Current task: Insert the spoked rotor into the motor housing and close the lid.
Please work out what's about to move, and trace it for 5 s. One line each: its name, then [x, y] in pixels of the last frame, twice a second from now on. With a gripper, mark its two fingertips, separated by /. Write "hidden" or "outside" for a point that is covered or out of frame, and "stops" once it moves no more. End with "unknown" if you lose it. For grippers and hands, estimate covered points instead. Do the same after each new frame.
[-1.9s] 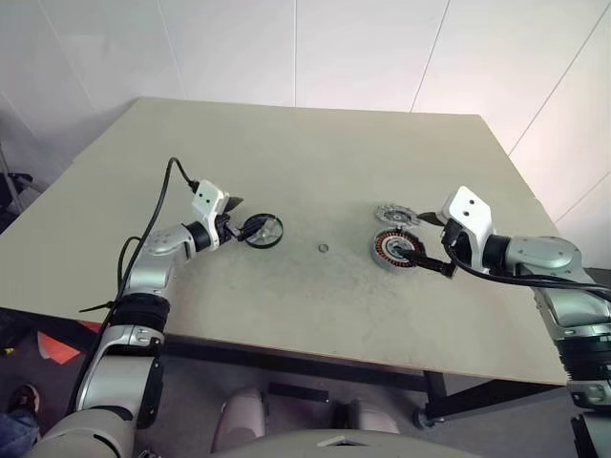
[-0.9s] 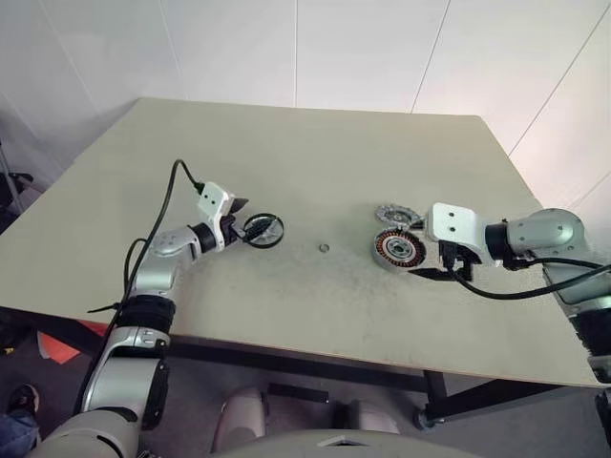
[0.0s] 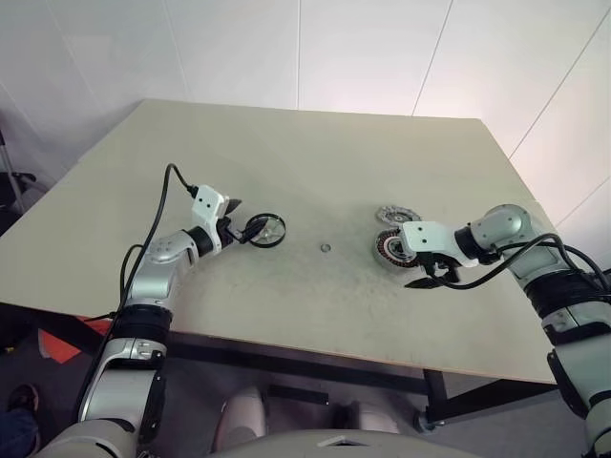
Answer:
small metal ring: [326, 248] [316, 248] [308, 247] [303, 246] [304, 245] [307, 245] [307, 245] [306, 245] hidden hidden hidden
spoked rotor: [265, 231] [256, 232] [248, 233] [241, 233] [242, 232] [247, 232] stops
motor housing with copper coils: [399, 250] [379, 249] [360, 246] [348, 242] [344, 240] hidden hidden [347, 241] stops
silver motor lid: [399, 217] [372, 217] [357, 216] hidden hidden [377, 216] [377, 216] hidden hidden hidden hidden
left gripper: [243, 200]/[267, 220] [241, 200]/[267, 219] [241, 201]/[268, 219] [241, 203]/[268, 220] [242, 204]/[268, 221] [243, 203]/[269, 221] [243, 206]/[268, 223] [247, 208]/[273, 223] [247, 217]/[274, 232] [246, 223]/[274, 237] [246, 228]/[273, 242]
right gripper: [398, 239]/[404, 286] [376, 239]/[379, 276] [355, 233]/[356, 268] [338, 227]/[338, 264] [313, 213]/[312, 254] [299, 227]/[289, 261] [303, 230]/[294, 264] [305, 228]/[304, 257] [299, 236]/[305, 264] [302, 240]/[309, 259] [305, 244]/[311, 253]

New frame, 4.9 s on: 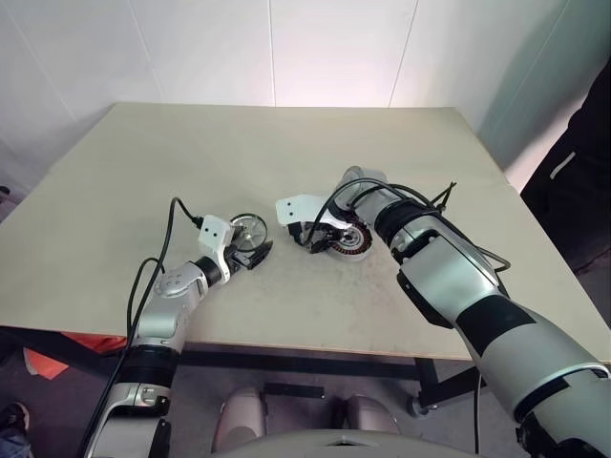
left gripper: [245, 227]/[273, 240] [246, 233]/[274, 246] [243, 243]/[273, 254] [241, 250]/[272, 261] [248, 244]/[278, 256] [259, 235]/[287, 248] [259, 229]/[286, 243] stops
right gripper: [305, 243]/[310, 253] [307, 247]/[312, 254] [310, 250]/[314, 256] [309, 254]/[313, 259] [308, 243]/[312, 255] [306, 221]/[307, 239] [299, 231]/[298, 248] [298, 244]/[298, 260] [302, 246]/[302, 257] [306, 249]/[306, 255] [308, 216]/[308, 221]

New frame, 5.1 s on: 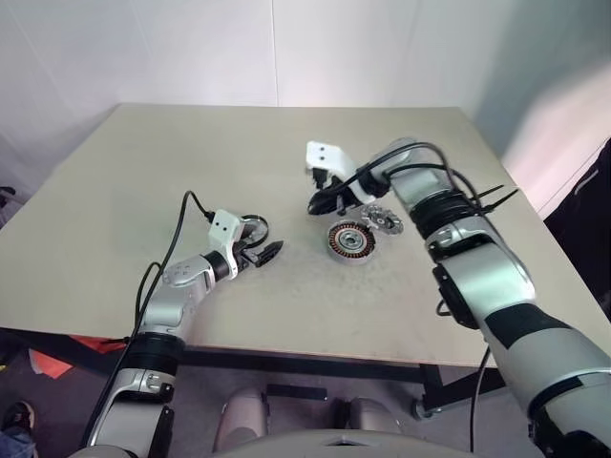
right gripper: [308, 208]/[308, 213] [353, 234]/[352, 239] [346, 233]/[344, 239] [347, 234]/[345, 239] [347, 231]/[343, 243] [348, 222]/[340, 251] [345, 231]/[341, 242] [341, 237]/[340, 242] [343, 237]/[342, 243] [344, 231]/[343, 236] [346, 233]/[345, 237]

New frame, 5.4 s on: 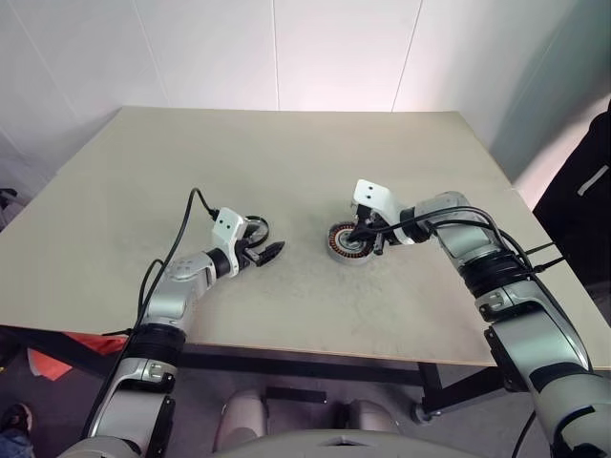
left gripper: [259, 226]/[285, 241] [259, 226]/[285, 241] [259, 226]/[285, 241] [259, 226]/[285, 241] [259, 226]/[285, 241] [259, 226]/[285, 241] [258, 226]/[283, 241] [256, 222]/[282, 237] [255, 212]/[281, 226] [251, 207]/[277, 221] [244, 215]/[266, 226]
right gripper: [347, 236]/[347, 239] [347, 236]/[347, 240] [350, 229]/[349, 232] [350, 230]/[349, 233] [346, 223]/[346, 227] [346, 223]/[346, 227] [347, 232]/[347, 236] [346, 230]/[345, 233] [344, 217]/[343, 221] [342, 209]/[342, 213] [341, 209]/[340, 213]

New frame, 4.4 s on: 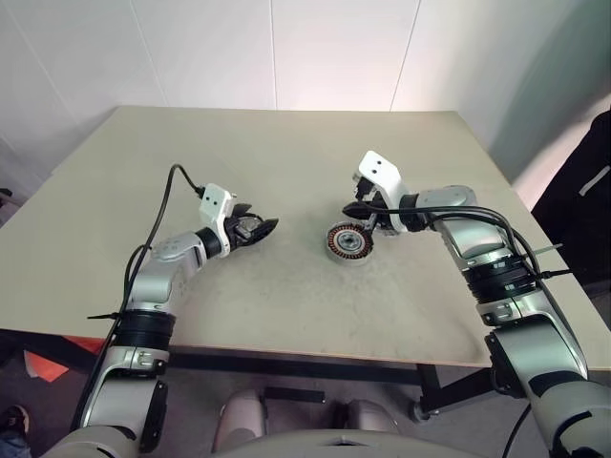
spoked rotor: [245, 231] [245, 231] [245, 230] [245, 230] [247, 231] [249, 231] [256, 215] [268, 185] [280, 165] [287, 163] [293, 163]
left gripper: [252, 205]/[279, 219] [246, 213]/[268, 225] [239, 221]/[257, 230] [239, 224]/[254, 230] [245, 224]/[255, 227] [251, 222]/[257, 224] [253, 208]/[257, 210] [259, 182]/[263, 184] [270, 162]/[274, 165] [278, 160]/[282, 163] [284, 159]/[288, 161]
right gripper: [343, 209]/[342, 213] [342, 209]/[341, 213] [340, 210]/[339, 213] [340, 210]/[339, 213] [342, 209]/[341, 212] [343, 208]/[342, 211] [345, 195]/[343, 198] [341, 177]/[339, 180] [331, 165]/[325, 169] [323, 161]/[311, 167] [317, 159]/[305, 167]

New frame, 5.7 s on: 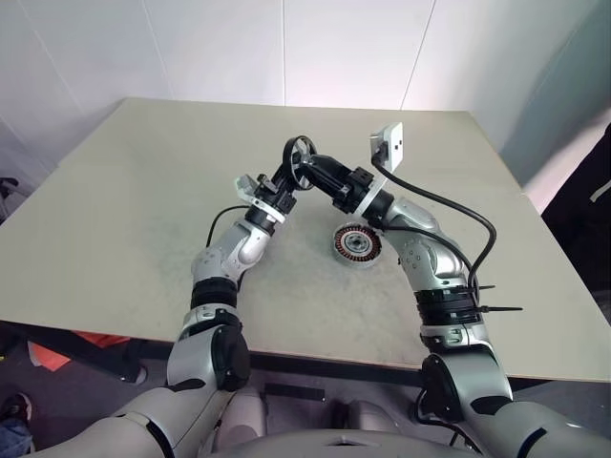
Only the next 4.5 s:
spoked rotor: [300, 163] [297, 165] [295, 166] [295, 166] [294, 168] [295, 170] [319, 181] [343, 210] [361, 236] [361, 238]
left gripper: [293, 156]/[297, 159] [290, 158]/[294, 161] [288, 159]/[292, 162] [287, 159]/[291, 163] [287, 159]/[293, 165] [287, 155]/[293, 170] [280, 164]/[285, 181] [274, 174]/[279, 190] [271, 180]/[274, 197] [274, 184]/[276, 200]
right gripper: [307, 156]/[297, 166] [310, 157]/[298, 166] [309, 161]/[299, 169] [305, 165]/[300, 171] [303, 168]/[299, 172] [303, 169]/[300, 174] [325, 179]/[321, 184] [348, 206]/[345, 210] [366, 231]/[364, 236] [367, 233]/[365, 238]

